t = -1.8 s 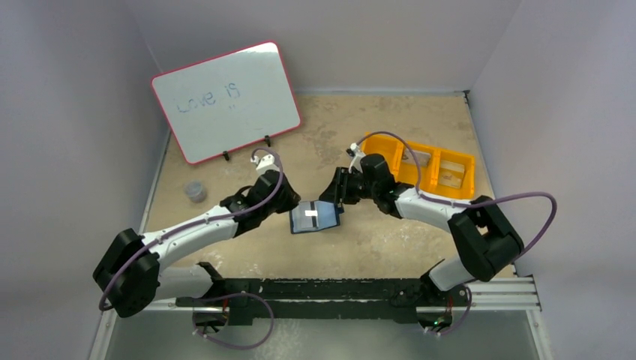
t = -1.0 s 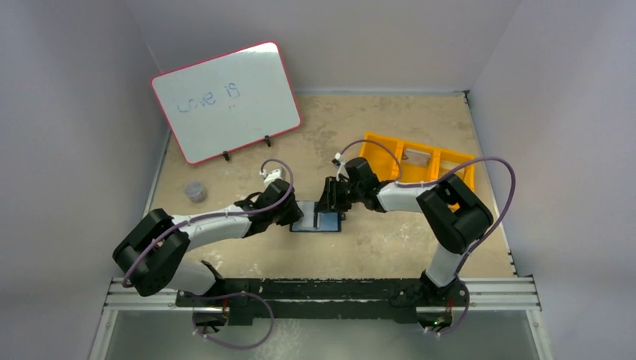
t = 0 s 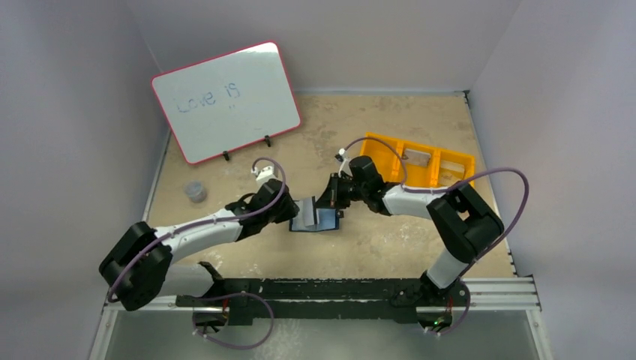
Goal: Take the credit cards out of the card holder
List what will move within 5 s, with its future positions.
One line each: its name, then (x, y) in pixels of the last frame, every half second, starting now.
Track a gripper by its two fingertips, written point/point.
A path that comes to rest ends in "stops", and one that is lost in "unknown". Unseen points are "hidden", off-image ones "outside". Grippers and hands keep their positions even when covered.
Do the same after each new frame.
grey card with black stripe: (307, 211) (317, 195) (319, 190) (317, 195) (316, 197) (315, 198) (313, 196) (306, 186) (300, 178) stops
yellow three-compartment bin: (417, 166) (417, 167) (417, 168) (416, 170) (416, 170) (416, 171) (415, 172) (414, 174) (413, 175) (403, 171) (384, 165)
left gripper: (299, 209)/(295, 215) (293, 182)/(286, 189) (305, 179)/(299, 184) (311, 184)/(305, 190) (310, 187)/(306, 193) (309, 189)/(305, 194) (306, 189)/(303, 193) (300, 182)/(297, 186) (294, 177)/(291, 180) stops
right gripper: (315, 204)/(318, 207) (322, 189)/(324, 193) (322, 184)/(325, 188) (319, 188)/(322, 192) (319, 187)/(321, 193) (320, 184)/(322, 194) (328, 170)/(338, 182) (343, 152)/(363, 160) (348, 145)/(367, 149) (332, 140)/(352, 143) (317, 134)/(336, 138)

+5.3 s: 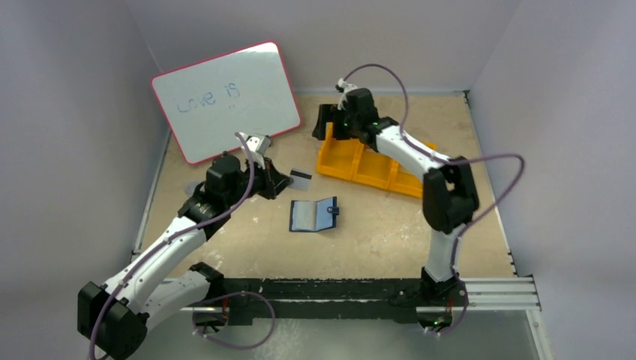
grey card with black stripe: (299, 180) (314, 181) (316, 179) (317, 177) (318, 179) (335, 169) (368, 150) (377, 151) stops
left gripper: (293, 179)/(290, 182) (305, 179)/(302, 182) (307, 178)/(304, 181) (308, 176)/(305, 179) (307, 177)/(304, 183) (303, 173)/(296, 184) (295, 167)/(283, 183) (294, 170)/(282, 186) (293, 172)/(281, 188) stops
right gripper: (314, 136)/(334, 139) (335, 127)/(325, 155) (327, 146)/(322, 166) (318, 165)/(319, 178) (319, 169)/(321, 177) (336, 162)/(340, 166) (369, 146)/(374, 150) (377, 148)/(383, 151) (379, 149)/(385, 152) (379, 146)/(386, 149) (377, 141)/(389, 147)

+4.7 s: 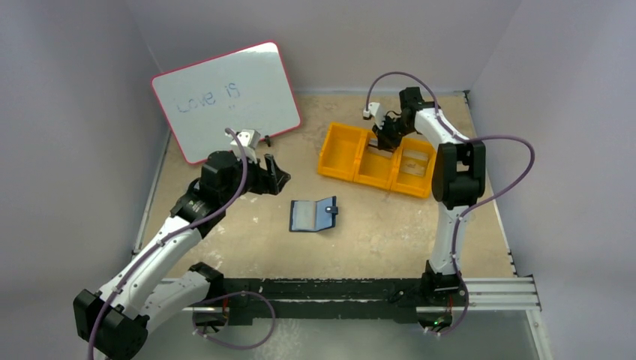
left gripper: (290, 176)/(278, 192) (291, 176)/(279, 191) (292, 175)/(281, 190) (284, 183)/(277, 195) (266, 182)/(263, 196) (262, 184)/(260, 198) (258, 183)/(258, 196) (265, 191)/(262, 203) (283, 194)/(273, 206) (299, 193)/(285, 205) (310, 198)/(295, 209)
right gripper: (379, 145)/(387, 148) (379, 134)/(392, 142) (384, 117)/(398, 129) (330, 162)/(345, 171) (303, 202)/(313, 206) (299, 214)/(309, 217) (301, 215)/(311, 218) (303, 217)/(313, 219) (309, 207)/(316, 211) stops

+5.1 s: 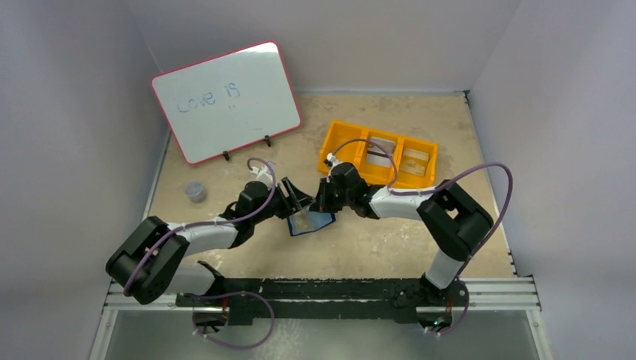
left gripper: (313, 200)/(297, 211) (323, 199)/(306, 210) (330, 198)/(314, 208) (328, 191)/(313, 202) (327, 195)/(314, 205) (326, 199)/(313, 208) (323, 203)/(312, 212) (324, 205)/(316, 213) (329, 205)/(321, 213) stops
right gripper: (310, 209)/(319, 212) (329, 199)/(337, 206) (341, 194)/(349, 205) (321, 211)/(334, 220) (323, 211)/(336, 220) (327, 210)/(338, 219) (330, 202)/(341, 213) (326, 188)/(338, 201) stops

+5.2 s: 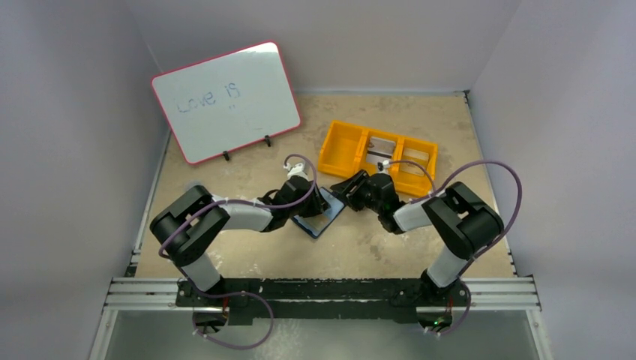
blue card holder: (319, 212) (319, 213) (320, 214) (319, 214) (318, 214) (317, 215) (322, 216) (327, 217) stops
left gripper: (330, 206)/(323, 213) (330, 206)/(324, 213) (330, 207)/(324, 214) (323, 204)/(318, 212) (314, 200)/(310, 209) (306, 197)/(302, 207) (305, 201)/(300, 211) (303, 204)/(298, 215) (305, 207)/(300, 217) (308, 209)/(302, 219) (310, 211)/(305, 220)
right gripper: (331, 188)/(342, 200) (323, 184)/(336, 196) (325, 173)/(339, 187) (326, 177)/(339, 189) (327, 186)/(337, 195) (328, 196)/(336, 202) (338, 202)/(344, 208) (349, 209)/(353, 215) (336, 207)/(344, 213) (321, 203)/(333, 210) (324, 209)/(336, 214)

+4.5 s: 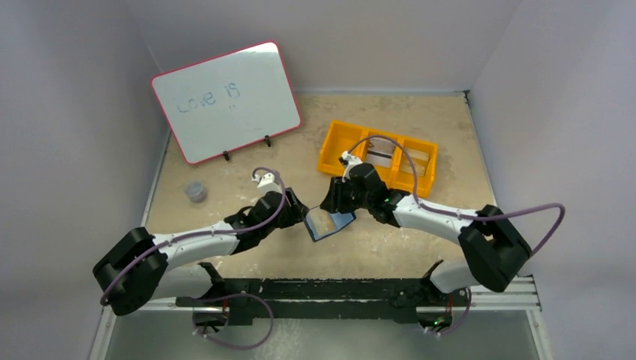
left gripper: (308, 209)/(302, 219) (311, 211)/(306, 220) (313, 214)/(309, 221) (314, 210)/(310, 217) (316, 208)/(311, 216) stops
right gripper: (321, 205)/(334, 212) (324, 209)/(336, 214) (327, 214)/(338, 217) (329, 213)/(339, 217) (331, 213)/(340, 217) (333, 212)/(340, 216) (335, 212)/(341, 216) (336, 212)/(341, 215) (337, 212)/(342, 215) stops

